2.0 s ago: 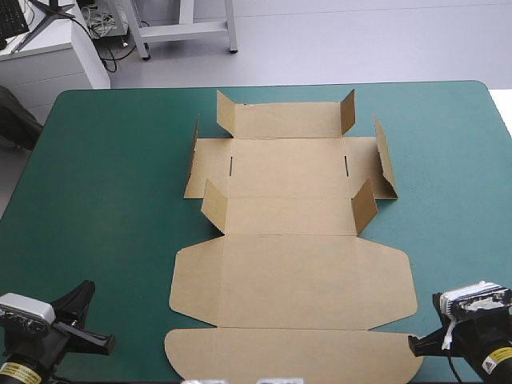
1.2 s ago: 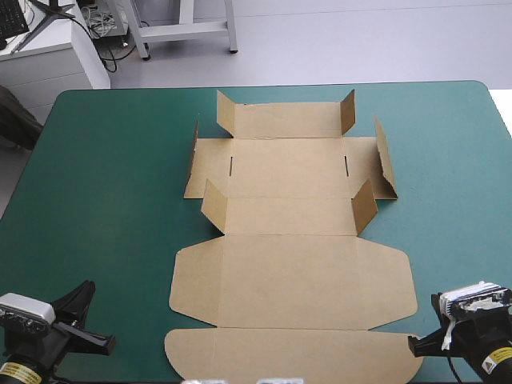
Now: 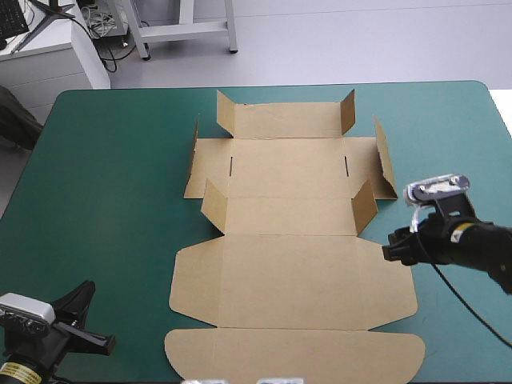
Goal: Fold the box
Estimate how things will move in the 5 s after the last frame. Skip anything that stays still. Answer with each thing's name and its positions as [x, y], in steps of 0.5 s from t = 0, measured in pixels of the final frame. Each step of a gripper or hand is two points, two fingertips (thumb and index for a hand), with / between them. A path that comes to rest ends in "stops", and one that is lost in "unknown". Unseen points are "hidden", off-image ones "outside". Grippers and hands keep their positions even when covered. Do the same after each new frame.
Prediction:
brown cardboard box: [291, 242] [291, 242] [291, 242] [297, 244] [310, 241] [303, 245] [290, 251] [293, 253] [295, 255] stops
right gripper: [390, 236]/[422, 225] [363, 207]/[388, 200] [349, 207]/[375, 202] [359, 211]/[367, 209] [358, 190]/[363, 187] [334, 179]/[337, 175] [307, 176]/[310, 169] [302, 167]/[304, 153] [297, 157]/[299, 137] [309, 137]/[321, 114] [351, 172]/[368, 156]

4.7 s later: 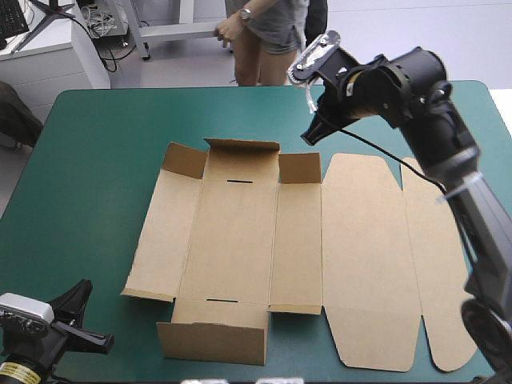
left gripper: [85, 280]/[91, 282] [84, 280]/[91, 282] [83, 279]/[91, 282] [74, 278]/[108, 286] [81, 275]/[116, 284] [99, 229]/[137, 236] [120, 214]/[143, 225] [139, 211]/[145, 226] [159, 250]/[164, 244] [168, 249]/[174, 246] [173, 254]/[179, 251]
right gripper: [325, 122]/[346, 101] [372, 211]/[385, 199] [418, 298]/[423, 294] [418, 302]/[423, 298] stops
second passerby's hand: outside outside [157, 24]/[164, 32] [50, 58]/[54, 67] outside outside outside outside outside outside outside

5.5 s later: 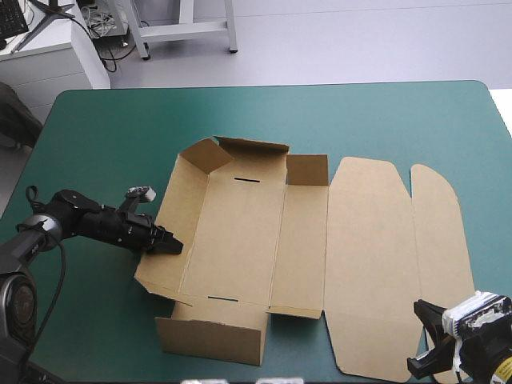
brown cardboard box: [305, 259] [283, 234] [276, 253] [268, 261] [265, 263] [265, 264] stops
left gripper: [178, 250]/[183, 247] [181, 162]/[185, 163] [219, 145]/[221, 149] [233, 159]/[234, 164] [233, 172]/[233, 177] [232, 176]/[233, 180] [232, 179]/[233, 184] [232, 182]/[233, 187] stops
right gripper: [414, 304]/[420, 300] [414, 304]/[420, 300] [414, 304]/[420, 300] [417, 301]/[423, 297] [418, 299]/[428, 293] [407, 304]/[434, 290] [411, 280]/[438, 270] [394, 204]/[424, 196] [368, 140]/[396, 131] [352, 138]/[370, 132] [343, 169]/[349, 166]

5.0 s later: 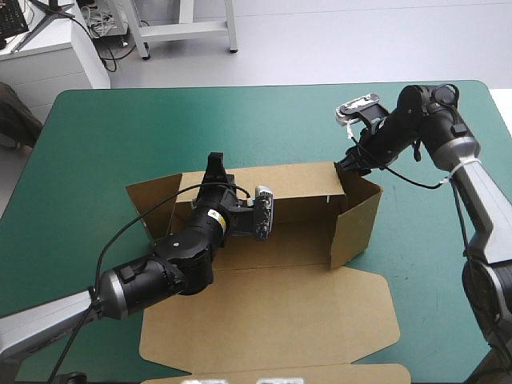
brown cardboard box: [264, 268] [263, 268] [261, 269] [260, 270] [259, 270] [259, 270] [260, 271] [262, 275] [266, 269] [289, 261] [309, 257]
left gripper: [233, 185]/[234, 190] [233, 185]/[234, 190] [233, 185]/[234, 190] [233, 185]/[234, 190] [233, 185]/[234, 190] [233, 185]/[234, 190] [239, 188]/[239, 200] [255, 197]/[252, 227] [245, 185]/[247, 222] [189, 134]/[211, 171] [113, 137]/[151, 155]
right gripper: [343, 170]/[348, 167] [347, 180]/[352, 177] [342, 212]/[346, 207] [328, 229]/[332, 224] [320, 225]/[333, 218] [321, 219]/[338, 212] [322, 211]/[329, 209] [313, 204]/[319, 202] [317, 199]/[324, 197] [341, 186]/[347, 184] [358, 169]/[364, 167]

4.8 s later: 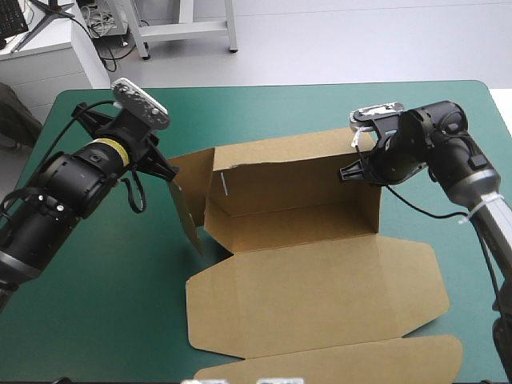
brown cardboard box: [310, 262] [308, 246] [311, 242] [309, 247] [310, 247] [310, 247] [310, 247] [310, 247] [316, 242] [326, 218] [335, 191]
left gripper: [117, 120]/[156, 140] [105, 169]/[142, 183] [106, 248]/[120, 253] [91, 267]/[98, 270] [87, 271]/[93, 273] [85, 277]/[91, 279] [85, 277]/[91, 280] [86, 280]/[92, 282] [86, 280]/[92, 282] [87, 279]/[93, 281] [87, 270]/[106, 275]
right gripper: [362, 174]/[368, 172] [351, 159]/[357, 156] [345, 156]/[351, 153] [341, 172]/[352, 168] [340, 149]/[363, 142] [356, 133]/[378, 126] [349, 173]/[368, 166] [344, 177]/[353, 174] [353, 168]/[360, 166] [373, 145]/[379, 143] [392, 122]/[398, 119]

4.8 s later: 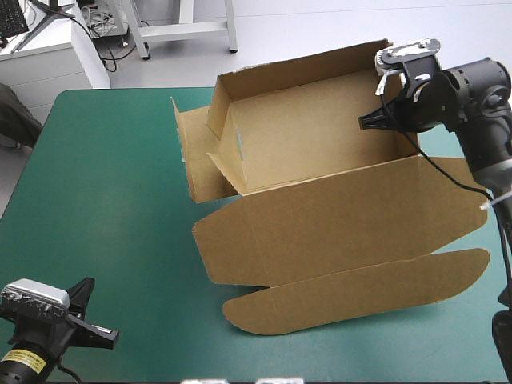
brown cardboard box: [334, 191] [336, 190] [334, 191] [334, 191] [334, 191] [337, 191] [339, 193] [336, 195] [330, 197] [315, 201] [293, 213]
left gripper: [87, 278]/[94, 280] [87, 260]/[121, 268] [91, 250]/[130, 261] [123, 212]/[148, 219] [155, 173]/[166, 178] [192, 162]/[195, 167] [219, 158]/[220, 163] [224, 147]/[224, 153] [232, 142]/[228, 149] [229, 141]/[220, 150] [211, 150]/[203, 155]
right gripper: [390, 122]/[397, 120] [394, 121]/[400, 118] [392, 122]/[398, 119] [392, 122]/[398, 119] [391, 122]/[398, 119] [393, 122]/[399, 119] [391, 123]/[397, 121] [386, 125]/[392, 123] [378, 128]/[384, 125] [359, 130]/[365, 128] [335, 140]/[341, 137]

